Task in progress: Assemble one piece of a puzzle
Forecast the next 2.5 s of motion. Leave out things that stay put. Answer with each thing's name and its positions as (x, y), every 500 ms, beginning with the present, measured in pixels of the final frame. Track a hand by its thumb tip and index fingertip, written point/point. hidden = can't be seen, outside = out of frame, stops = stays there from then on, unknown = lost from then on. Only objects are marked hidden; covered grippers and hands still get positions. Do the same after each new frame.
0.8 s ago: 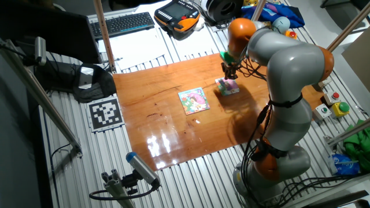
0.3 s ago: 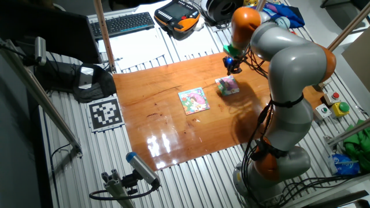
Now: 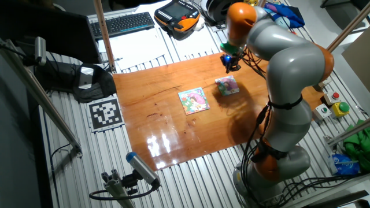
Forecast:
human hand: outside (154, 1)/(150, 3) (144, 1)/(140, 4) (130, 3)/(127, 9) (136, 9)/(138, 17) (139, 8)/(142, 17)

